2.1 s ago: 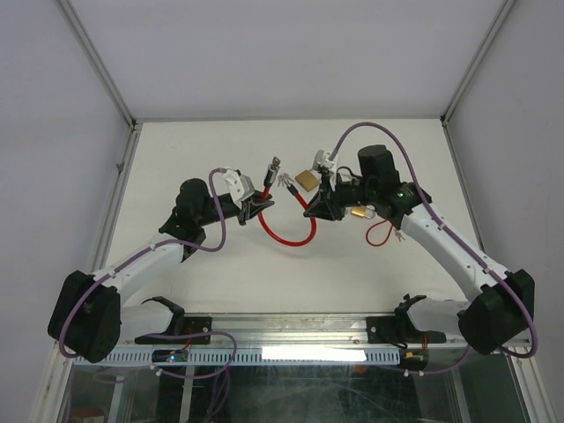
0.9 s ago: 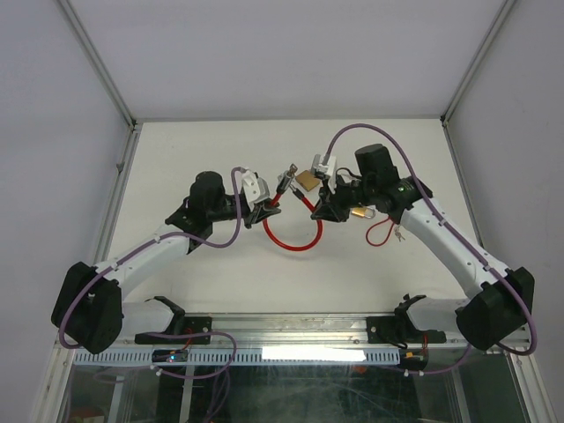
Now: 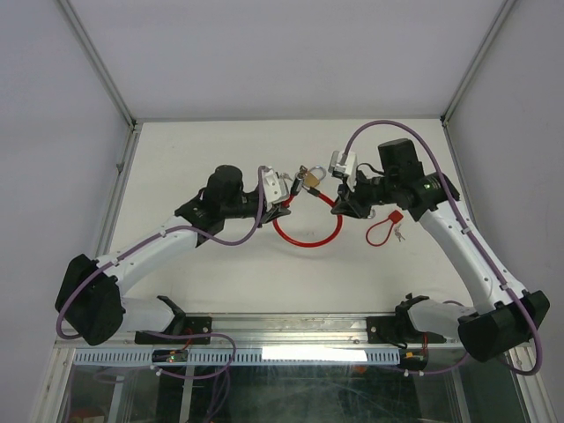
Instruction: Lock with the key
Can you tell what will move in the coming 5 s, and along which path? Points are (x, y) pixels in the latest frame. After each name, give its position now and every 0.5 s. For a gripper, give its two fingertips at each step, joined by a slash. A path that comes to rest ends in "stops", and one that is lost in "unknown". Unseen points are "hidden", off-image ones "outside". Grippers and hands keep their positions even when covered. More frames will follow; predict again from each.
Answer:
large red cable lock: (308, 213) (312, 212) (314, 212) (316, 212) (320, 213) (324, 213) (319, 213) (313, 213) (308, 212) (311, 221) (307, 234)
cable lock keys: (303, 170) (307, 168) (305, 170) (303, 172) (302, 175) (301, 178) (311, 181) (322, 184) (332, 188) (343, 188) (348, 204)
robot's left gripper: (290, 209)/(291, 212) (293, 210)/(294, 214) (295, 208)/(295, 212) (297, 213)/(298, 217) (302, 219)/(302, 222) (306, 224)/(306, 228) (304, 223)/(304, 226) (295, 211)/(296, 215) (296, 206)/(297, 209) (301, 208)/(302, 211) (300, 217)/(300, 220)
robot's right gripper: (332, 209)/(333, 206) (339, 204)/(340, 201) (338, 199)/(339, 196) (340, 199)/(341, 196) (342, 195)/(343, 192) (341, 195)/(342, 191) (338, 203)/(338, 200) (329, 209)/(330, 206) (330, 215)/(331, 212) (337, 220)/(339, 214) (338, 229)/(340, 222)

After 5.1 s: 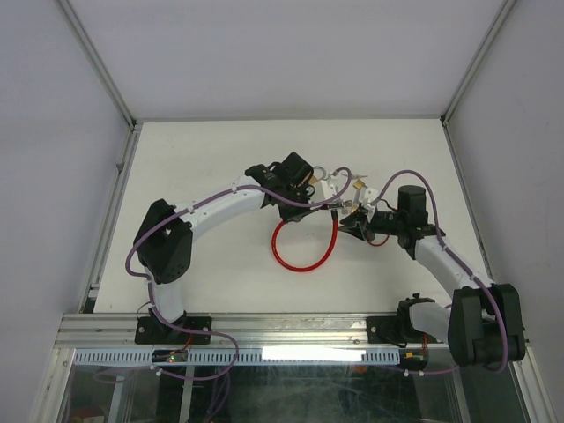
large red cable lock: (306, 236) (304, 242) (303, 236) (300, 225) (298, 218) (297, 212) (296, 205) (300, 206) (306, 209) (311, 214) (312, 220)
cable lock keys: (349, 208) (347, 212) (345, 204) (338, 191) (337, 182) (337, 176) (337, 170) (340, 171) (344, 174) (351, 180) (350, 185)
robot's left gripper: (299, 218)/(300, 222) (304, 221)/(305, 225) (301, 213)/(302, 216) (294, 205)/(295, 208) (290, 174)/(292, 177) (290, 169)/(293, 171) (289, 168)/(292, 171) (288, 170)/(291, 173) (298, 181)/(300, 184) (301, 189)/(302, 193) (301, 197)/(303, 200)
robot's right gripper: (338, 227)/(339, 222) (340, 223)/(342, 215) (351, 225)/(354, 214) (356, 213)/(361, 200) (358, 189)/(364, 177) (340, 163)/(345, 156) (330, 165)/(335, 162) (333, 165)/(333, 164) (339, 173)/(339, 173) (349, 180)/(349, 179) (348, 179)/(348, 179)

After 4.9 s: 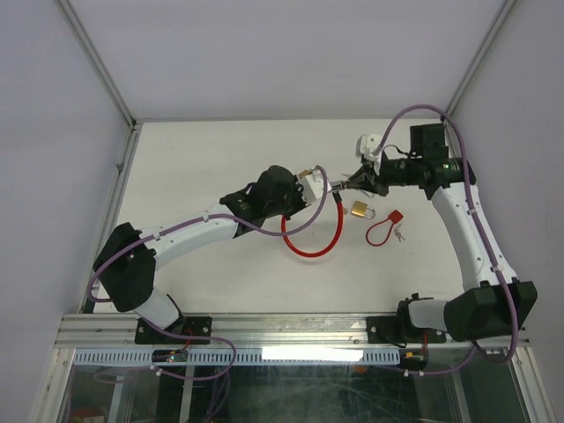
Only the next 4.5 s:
large red cable lock: (312, 219) (315, 226) (311, 221) (285, 222) (265, 218) (236, 213) (236, 207) stops
cable lock keys: (349, 183) (353, 193) (354, 184) (355, 191) (334, 228) (276, 228) (252, 233) stops
robot's left gripper: (302, 197)/(304, 200) (298, 202)/(299, 206) (303, 196)/(305, 200) (274, 200)/(275, 203) (256, 201)/(259, 202) (221, 210)/(224, 210) (197, 201)/(218, 192) (207, 181)/(232, 179) (211, 144)/(235, 158) (205, 146)/(231, 165)
robot's right gripper: (349, 183)/(349, 182) (348, 193)/(348, 193) (353, 181)/(354, 181) (360, 184)/(360, 183) (335, 227)/(335, 226) (276, 227)/(276, 226) (272, 218)/(278, 209) (312, 186)/(326, 154) (344, 164)/(372, 135) (353, 152)/(387, 133)

